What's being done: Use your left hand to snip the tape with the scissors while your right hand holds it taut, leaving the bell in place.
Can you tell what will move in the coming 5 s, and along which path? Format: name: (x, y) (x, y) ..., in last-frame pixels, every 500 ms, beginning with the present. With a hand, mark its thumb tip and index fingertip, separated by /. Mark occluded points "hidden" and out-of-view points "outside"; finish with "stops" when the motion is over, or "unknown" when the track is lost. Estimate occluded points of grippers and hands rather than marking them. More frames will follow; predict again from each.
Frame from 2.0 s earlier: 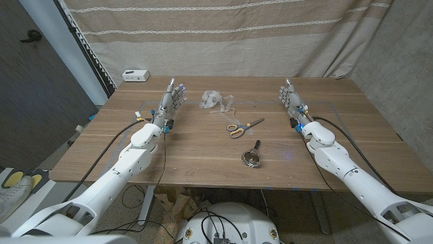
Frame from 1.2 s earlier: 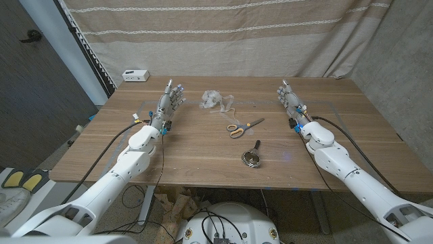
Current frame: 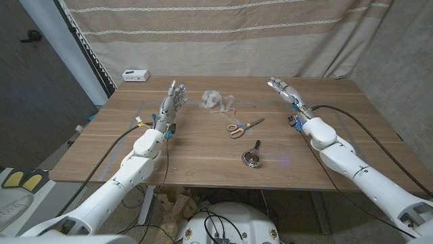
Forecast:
right hand: (268, 83)/(271, 78) (262, 85)/(265, 77) (256, 90)/(259, 80) (251, 96)/(253, 83) (246, 100)/(247, 86) (242, 104)/(242, 88) (241, 107)/(239, 92) (240, 110)/(238, 97) (241, 114)/(237, 101) (242, 117)/(237, 104) (243, 120)/(237, 108)

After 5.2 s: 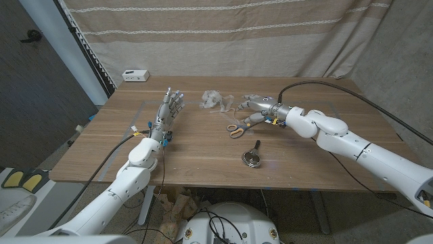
right hand: (244, 121)/(237, 109) (246, 124)/(239, 112) (248, 126)/(241, 115) (249, 128)/(242, 118) (248, 129)/(243, 120) (248, 131)/(243, 122) (247, 131)/(242, 122) (246, 131)/(242, 123) (246, 131)/(242, 123) (246, 131)/(242, 123) (246, 126)/(242, 119)

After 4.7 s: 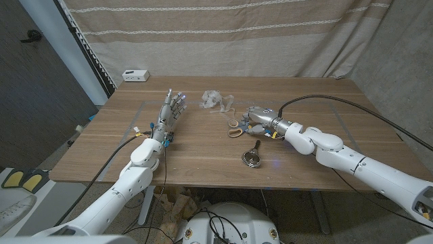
grey and yellow scissors: (245, 126) (244, 119) (244, 113) (245, 111) (246, 108) (247, 105) (249, 102) (251, 98) (250, 95) (249, 91) (249, 88)
left hand: (170, 89)/(181, 93) (170, 88)/(181, 92) (171, 87)/(181, 91) (172, 87)/(182, 91) (172, 87)/(183, 91) (172, 87)/(183, 91) (172, 87)/(184, 91) (173, 87)/(185, 91) (173, 85)/(186, 90) (174, 84)/(187, 88) (177, 83)/(190, 87)
right hand: (246, 131)/(242, 123) (246, 123)/(242, 116) (246, 117)/(244, 110) (247, 114)/(245, 108) (248, 111)/(245, 106) (249, 108)/(247, 103) (251, 105)/(250, 100) (253, 102)/(252, 96) (253, 98)/(252, 93) (253, 94)/(252, 89) (252, 91)/(252, 86)

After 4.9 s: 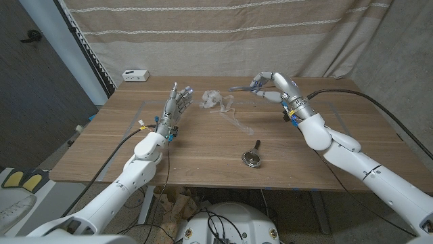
grey and yellow scissors: (249, 88) (248, 87) (246, 87) (243, 90) (239, 92) (237, 94) (235, 96) (234, 97) stops
left hand: (176, 83)/(189, 87) (180, 83)/(193, 87) (183, 82)/(190, 82) (189, 83)/(194, 81) (197, 85)/(199, 81) (203, 86)/(202, 81) (209, 89)/(205, 81) (214, 93)/(209, 82) (217, 95)/(212, 83) (220, 97)/(215, 84) (221, 98)/(217, 84)
right hand: (252, 91)/(252, 86) (251, 89)/(250, 85) (250, 90)/(249, 85) (248, 91)/(246, 87) (245, 93)/(242, 89) (244, 95)/(240, 91) (241, 96)/(238, 92) (240, 97)/(236, 93) (239, 98)/(235, 95) stops

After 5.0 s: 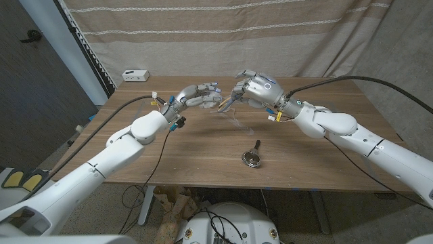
left hand: (221, 98)/(217, 84) (220, 99)/(216, 84) (220, 100)/(216, 86) (223, 101)/(221, 87) (224, 102)/(224, 88) (224, 103)/(224, 89) (220, 104)/(223, 90) (220, 104)/(225, 90) (221, 105)/(226, 91) stops

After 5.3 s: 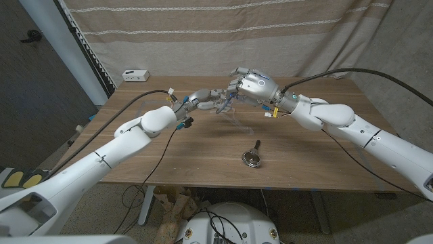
grey and yellow scissors: (228, 98) (227, 98) (227, 98) (227, 98) (226, 98) (225, 98) (225, 96) (225, 95) (225, 90) (219, 87) (218, 85)
right hand: (233, 96)/(228, 92) (232, 96)/(227, 93) (232, 96)/(227, 93) (232, 96)/(226, 93) (231, 96)/(226, 93) (230, 96)/(225, 92) (229, 98)/(223, 88) (226, 98)/(221, 83) (230, 89)/(227, 70) (239, 77)/(237, 56) (240, 73)/(240, 52)

